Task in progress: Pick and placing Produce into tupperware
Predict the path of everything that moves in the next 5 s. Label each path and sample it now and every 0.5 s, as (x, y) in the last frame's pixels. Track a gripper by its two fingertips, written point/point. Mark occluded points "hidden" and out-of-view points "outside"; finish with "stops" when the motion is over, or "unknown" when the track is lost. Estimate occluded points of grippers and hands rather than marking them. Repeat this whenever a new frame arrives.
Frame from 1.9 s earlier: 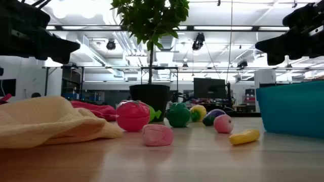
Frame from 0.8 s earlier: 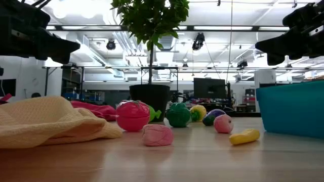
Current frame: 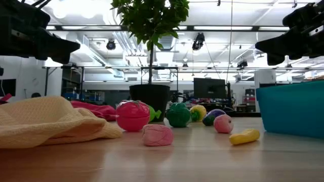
robot's left gripper: (77, 52)/(77, 52) (77, 52)/(77, 52) (77, 52)/(77, 52) (77, 52)/(77, 52) (77, 52)/(77, 52) (77, 52)/(77, 52) (83, 34)/(83, 34) (93, 18)/(91, 16) (115, 13)/(113, 9) (120, 17)/(118, 14) (118, 14)/(116, 10)
robot's right gripper: (256, 46)/(256, 46) (256, 46)/(256, 46) (256, 46)/(256, 46) (256, 46)/(256, 46) (256, 45)/(256, 45) (256, 42)/(256, 42) (257, 21)/(257, 21) (255, 1)/(247, 11) (230, 0)/(223, 8) (216, 31)/(210, 34) (212, 68)/(207, 66)

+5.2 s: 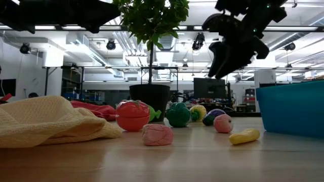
purple toy eggplant: (215, 117) (215, 117) (215, 117) (215, 117) (214, 117) (214, 115) (215, 107) (223, 75) (232, 38) (251, 23) (277, 44)
robot's right gripper: (216, 80)/(209, 78) (211, 92)/(202, 89) (219, 114)/(206, 110) (224, 124)/(210, 120) (222, 124)/(211, 121) (219, 122)/(213, 120) (221, 113)/(214, 111) (219, 92)/(211, 93) (231, 48)/(223, 54) (260, 25)/(252, 33) (291, 52)/(282, 59)

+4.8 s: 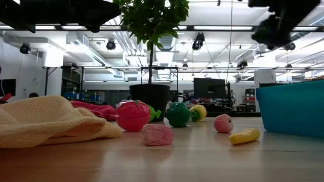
purple toy eggplant: (270, 34) (289, 59) (303, 83) hidden hidden hidden hidden hidden hidden hidden hidden
robot's right gripper: (279, 43)/(272, 50) (305, 67)/(293, 73) (316, 95)/(301, 98) (323, 120)/(307, 119) outside/(306, 122) outside/(305, 119) (305, 69)/(285, 77) (251, 46)/(241, 49) (249, 60)/(238, 59) (238, 55)/(230, 54) (239, 9)/(224, 20)

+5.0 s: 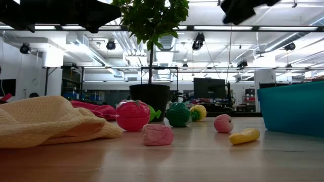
robot's left gripper: (119, 14)/(118, 11) (120, 11)/(119, 8) (127, 8)/(126, 5) (113, 15)/(108, 10) (103, 21)/(98, 17) (105, 25)/(100, 20) (107, 20)/(102, 16) (108, 12)/(103, 8) (107, 10)/(103, 3) stops
robot's right gripper: (239, 9)/(224, 20) (235, 10)/(217, 21) (234, 37)/(216, 44) (234, 28)/(216, 35) (234, 28)/(216, 35) (243, 31)/(219, 40) (248, 68)/(220, 73) (244, 55)/(217, 61) (242, 66)/(215, 72) (249, 113)/(219, 112) (261, 133)/(229, 129)

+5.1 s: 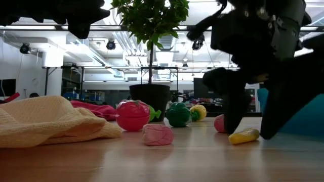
yellow toy banana: (245, 136) (246, 136) (247, 136) (248, 136) (240, 99) (242, 39) (275, 36) (289, 74) hidden hidden hidden
robot's right gripper: (263, 139)/(231, 134) (264, 145)/(235, 140) (269, 144)/(252, 142) (266, 138)/(262, 137) (252, 100)/(249, 100) (253, 37)/(251, 38) (285, 37)/(283, 38) (303, 83)/(301, 83) (307, 91)/(305, 91) (307, 100)/(305, 100) (308, 100)/(305, 101)

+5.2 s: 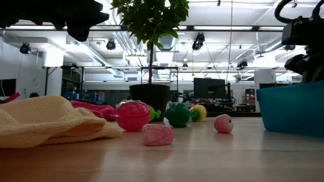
robot's right gripper: (308, 100)/(304, 100) (298, 76)/(289, 80) (286, 9)/(261, 28) (260, 21)/(244, 35) (253, 25)/(239, 37) (230, 49)/(219, 56) (227, 99)/(214, 97) (226, 123)/(215, 117) (229, 131)/(217, 124) (224, 125)/(219, 123) (221, 115)/(218, 114)

